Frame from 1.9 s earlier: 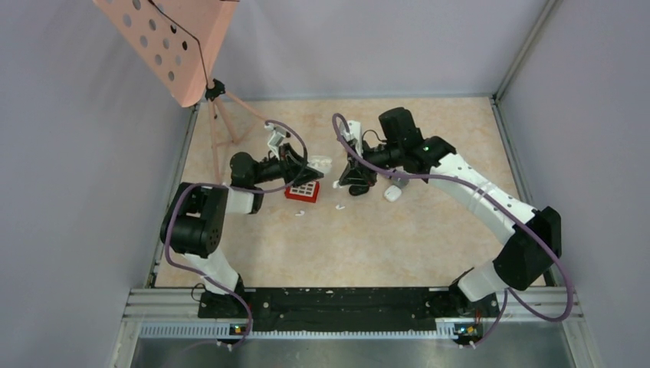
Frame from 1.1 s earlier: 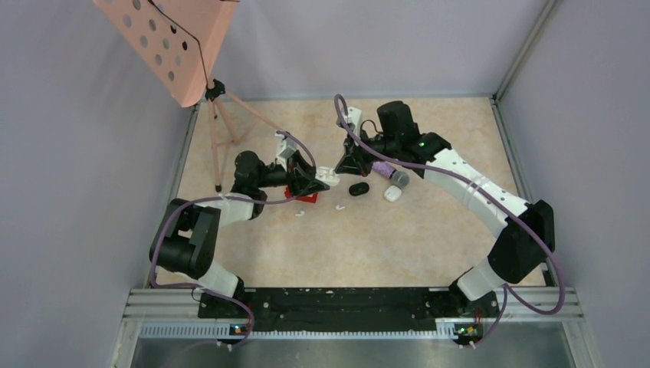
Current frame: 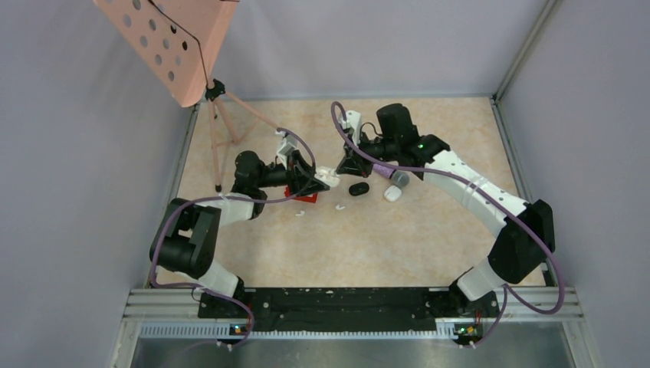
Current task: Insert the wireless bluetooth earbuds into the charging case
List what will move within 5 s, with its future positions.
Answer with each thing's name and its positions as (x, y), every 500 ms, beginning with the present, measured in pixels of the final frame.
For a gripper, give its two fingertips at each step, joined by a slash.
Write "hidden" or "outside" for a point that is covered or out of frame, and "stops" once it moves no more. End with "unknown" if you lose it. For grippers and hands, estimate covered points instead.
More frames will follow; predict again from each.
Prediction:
white charging case: (327, 177) (327, 175) (328, 174) (329, 175) (330, 177) (334, 182) (341, 187) stops
robot's left gripper: (330, 181)/(330, 186) (330, 179)/(331, 184) (330, 177)/(331, 182) (330, 178)/(331, 183) (333, 184)/(333, 189) (334, 181)/(335, 184) (340, 184)/(344, 185) (339, 190)/(344, 190) (328, 178)/(337, 179) (315, 175)/(325, 175) (317, 176)/(325, 177)
robot's right gripper: (337, 171)/(337, 170) (335, 172)/(335, 172) (336, 174)/(336, 172) (334, 184)/(338, 166) (334, 193)/(335, 171) (341, 194)/(344, 171) (376, 168)/(390, 151) (389, 188)/(402, 174) (391, 203)/(403, 190) (389, 205)/(399, 192) (385, 200)/(393, 190)

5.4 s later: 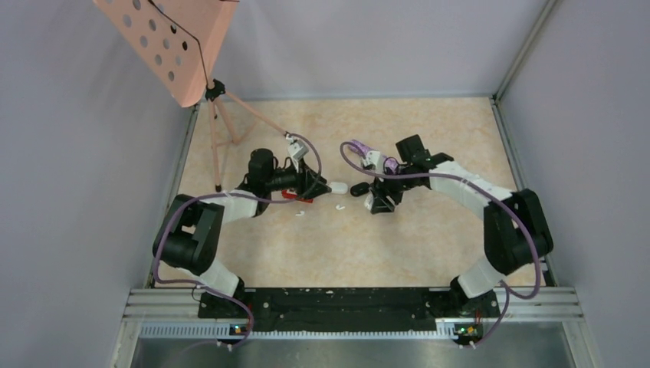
white charging case: (371, 202) (361, 203) (357, 198) (358, 202) (357, 209) (355, 214) (353, 215) (350, 218) (350, 216) (351, 213) (352, 207)
robot's left gripper: (328, 182)/(332, 189) (350, 173)/(348, 187) (357, 187)/(353, 199) (362, 194)/(357, 206) (361, 201)/(358, 210) (353, 219)/(351, 225) (353, 209)/(351, 214) (346, 222)/(344, 226) (347, 216)/(347, 220) stops
robot's right gripper: (372, 211)/(375, 199) (363, 214)/(360, 201) (360, 209)/(357, 197) (361, 210)/(358, 200) (361, 213)/(359, 205) (359, 201)/(359, 193) (366, 210)/(366, 199) (371, 217)/(371, 200) (359, 216)/(360, 201) (354, 214)/(355, 207) (353, 213)/(353, 211)

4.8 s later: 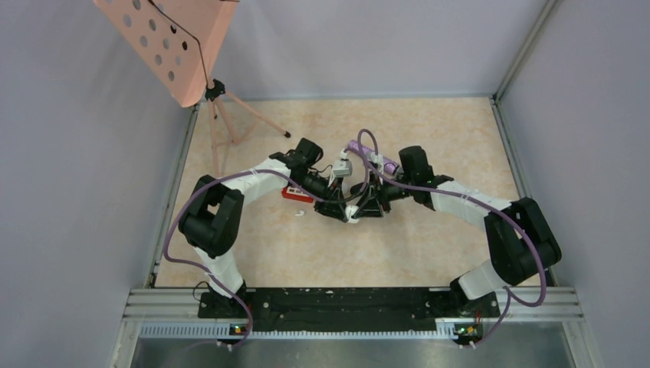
white charging case: (351, 213) (352, 198) (358, 160) (362, 159) (363, 170) (359, 194) (358, 198) (357, 198) (355, 179) (353, 168) (353, 166)
robot's left gripper: (349, 216)/(348, 220) (348, 200)/(349, 205) (356, 158)/(359, 170) (361, 158)/(362, 163) (362, 172)/(362, 174) (357, 194)/(358, 198) (357, 198)/(357, 202) (357, 197)/(357, 201) (349, 169)/(355, 181) (355, 162)/(354, 177) (356, 165)/(355, 175)
robot's right gripper: (354, 215)/(354, 209) (355, 199)/(356, 196) (362, 162)/(363, 160) (363, 162)/(363, 160) (362, 177)/(364, 170) (366, 186)/(367, 176) (362, 196)/(363, 186) (357, 196)/(357, 194) (358, 180)/(358, 178) (360, 163)/(360, 161) (361, 163)/(361, 161)

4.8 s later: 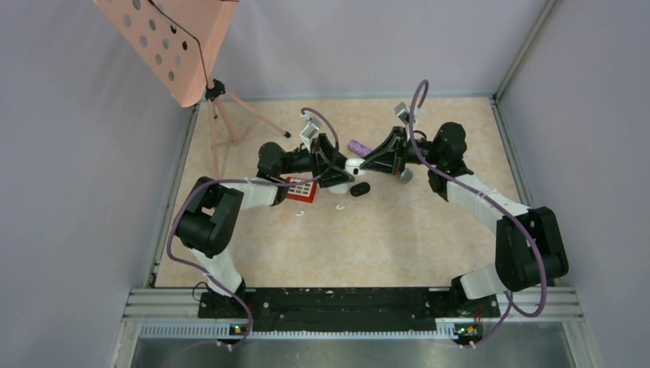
white charging case: (353, 167) (353, 165) (354, 164) (354, 164) (354, 165) (356, 168) (357, 170) (352, 166) (342, 160) (332, 155) (320, 149)
robot's left gripper: (356, 166)/(355, 177) (359, 166)/(357, 175) (360, 167)/(359, 171) (360, 169)/(360, 172) (361, 170)/(360, 174) (362, 176)/(362, 180) (363, 178)/(363, 182) (351, 166)/(351, 170) (335, 156)/(336, 160) (334, 163)/(334, 168) (320, 149)/(322, 153)
robot's right gripper: (361, 162)/(361, 160) (361, 161)/(361, 159) (360, 162)/(360, 160) (360, 161)/(361, 160) (360, 165)/(360, 160) (360, 161)/(361, 157) (360, 160)/(362, 154) (372, 151)/(375, 143) (359, 179)/(361, 170) (357, 171)/(359, 161) (348, 197)/(350, 191)

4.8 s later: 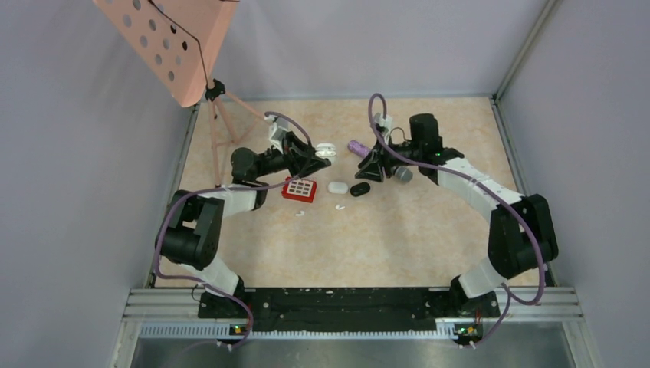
white charging case: (325, 151) (309, 143) (297, 137) (295, 137) (294, 138) (294, 139) (294, 140) (299, 143) (315, 149) (325, 151) (326, 152)
white earbud: (340, 207) (340, 207) (340, 207) (339, 208) (338, 209) (337, 210) (339, 213) (343, 199) (344, 167) hidden hidden
robot's left gripper: (329, 156)/(330, 161) (309, 144)/(311, 147) (303, 143)/(305, 146) (299, 143)/(302, 144) (299, 144)/(301, 145) (299, 145)/(301, 147) (299, 145)/(301, 147) (301, 148)/(303, 149) (323, 154)/(325, 156) (332, 159)/(333, 161) (333, 155)/(335, 157)
robot's right gripper: (355, 175)/(357, 167) (346, 205)/(347, 199) (346, 201)/(347, 197) (344, 204)/(344, 200) (339, 210)/(339, 205) (338, 212)/(338, 206) (337, 212)/(337, 209) (348, 205)/(349, 203) (345, 149)/(346, 146) (331, 135)/(332, 132) (325, 138)/(326, 136)

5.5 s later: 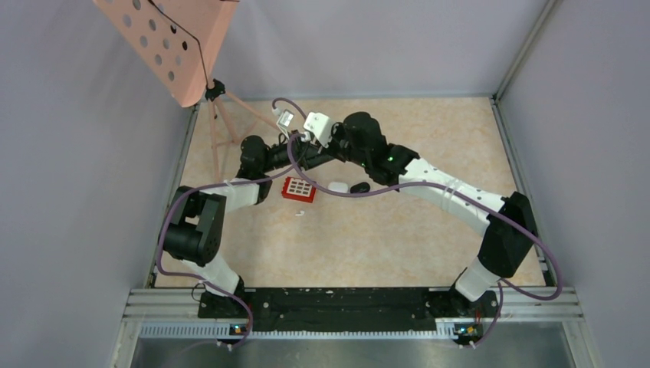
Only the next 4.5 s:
white charging case: hidden hidden hidden hidden (316, 144) (317, 143) (322, 154) (329, 190) (330, 206) (331, 198)
white earbud: hidden hidden hidden hidden hidden hidden hidden (340, 197) (349, 237) (347, 245)
robot's left gripper: (332, 154)/(334, 155) (330, 152)/(331, 153) (329, 156)/(331, 158) (328, 153)/(329, 155) (326, 148)/(327, 151) (325, 148)/(327, 151) (326, 153)/(328, 156) (333, 204)/(334, 208) (326, 220)/(328, 224) (326, 186)/(329, 188)
robot's right gripper: (325, 140)/(327, 137) (325, 141)/(326, 138) (322, 145)/(323, 142) (321, 143)/(323, 140) (323, 139)/(324, 138) (326, 138)/(326, 137) (358, 130)/(359, 128) (403, 165)/(404, 164) (412, 181)/(413, 180) (383, 179)/(394, 168)

